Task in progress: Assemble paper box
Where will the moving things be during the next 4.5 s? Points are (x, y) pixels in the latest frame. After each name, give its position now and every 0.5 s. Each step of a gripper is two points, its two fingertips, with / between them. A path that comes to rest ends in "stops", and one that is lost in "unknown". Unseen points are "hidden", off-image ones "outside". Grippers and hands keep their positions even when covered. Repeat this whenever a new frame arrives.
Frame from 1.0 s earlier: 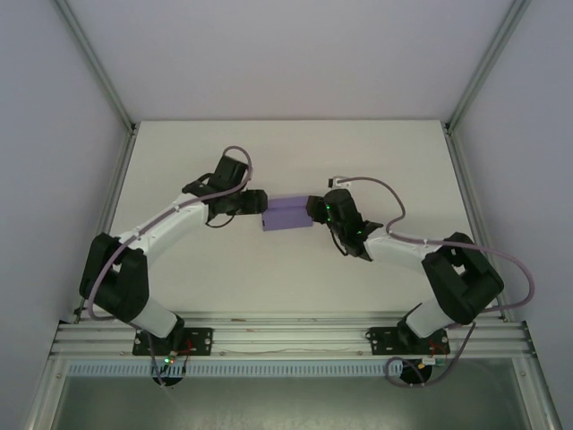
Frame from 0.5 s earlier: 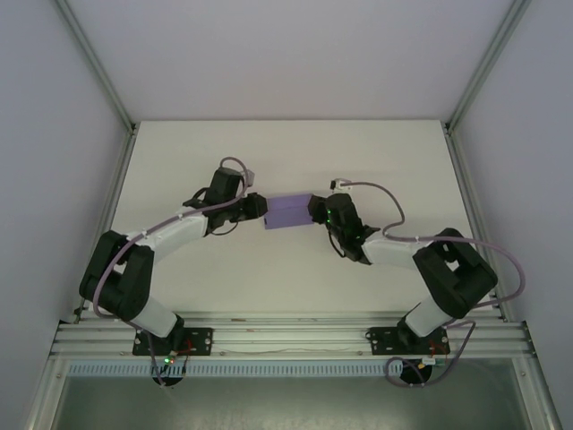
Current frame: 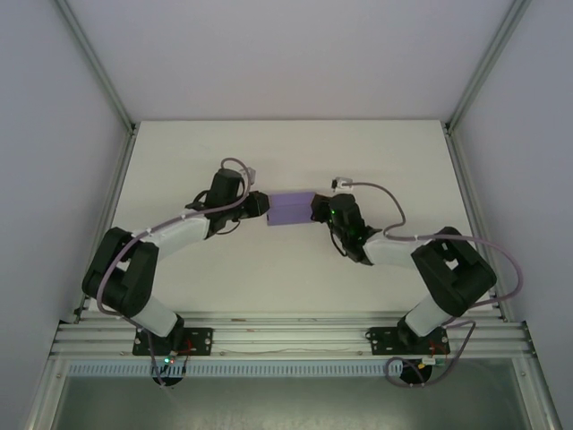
purple paper box: (292, 208) (292, 208) (292, 208) (293, 205) (296, 200) hidden hidden (301, 219) stops
robot's left gripper: (267, 202)/(271, 202) (236, 167)/(266, 167) (176, 198)/(209, 190) (170, 204)/(203, 195) (167, 207)/(200, 198) (168, 209)/(201, 200) (166, 205)/(199, 196) (158, 204)/(190, 197) stops
robot's right gripper: (311, 198)/(314, 198) (279, 175)/(304, 157) (286, 212)/(281, 182) (288, 217)/(282, 197) (292, 203)/(290, 190) (298, 229)/(290, 202) (305, 226)/(311, 192) (373, 194)/(406, 189) (385, 190)/(419, 192) (386, 199)/(418, 202)

